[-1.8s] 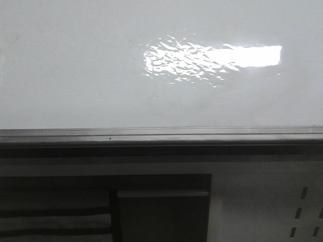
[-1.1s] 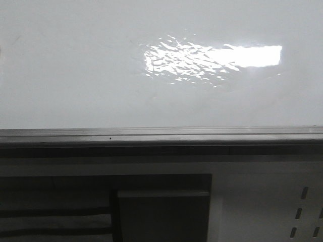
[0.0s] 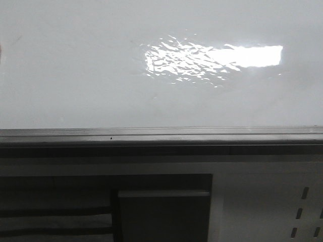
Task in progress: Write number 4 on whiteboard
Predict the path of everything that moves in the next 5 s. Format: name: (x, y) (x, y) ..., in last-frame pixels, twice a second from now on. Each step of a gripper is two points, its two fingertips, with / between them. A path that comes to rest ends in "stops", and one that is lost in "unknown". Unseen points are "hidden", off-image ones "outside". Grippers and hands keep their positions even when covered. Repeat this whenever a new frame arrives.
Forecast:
tape-wrapped whiteboard marker: hidden hidden hidden hidden hidden hidden hidden (2, 48) (21, 26) (51, 9) (100, 25)
robot's left gripper: outside outside outside outside outside outside outside/(3, 50) outside/(1, 54) outside/(4, 34) outside (103, 26)/(104, 29)

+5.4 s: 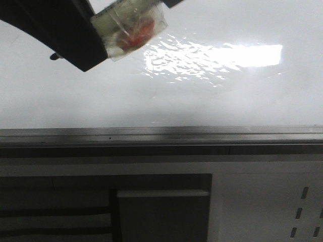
tape-wrapped whiteboard marker: (120, 28) (120, 28) (120, 28) (120, 29) (204, 12) (250, 5) (237, 11) (225, 17) (225, 34) (243, 42) (213, 58)
robot's left gripper: (118, 28)/(117, 32) (118, 28)/(117, 32) (117, 28)/(117, 32) (117, 28)/(117, 32) outside outside outside outside outside stops
robot's right gripper: outside outside outside outside outside outside outside outside (220, 44)/(226, 45) (270, 25)/(277, 26) (237, 46)/(243, 45)

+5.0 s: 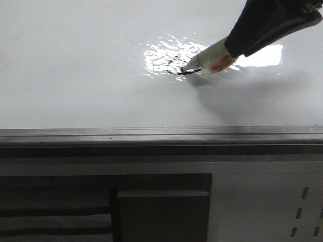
tape-wrapped whiteboard marker: (213, 58) (215, 10) (221, 9) (228, 11) (220, 9) (203, 6) hidden hidden hidden hidden hidden
robot's left gripper: outside outside outside outside/(239, 4) (231, 2)/(234, 6) outside outside outside outside outside outside
robot's right gripper: (237, 46)/(243, 45) outside outside outside outside outside outside outside outside outside outside

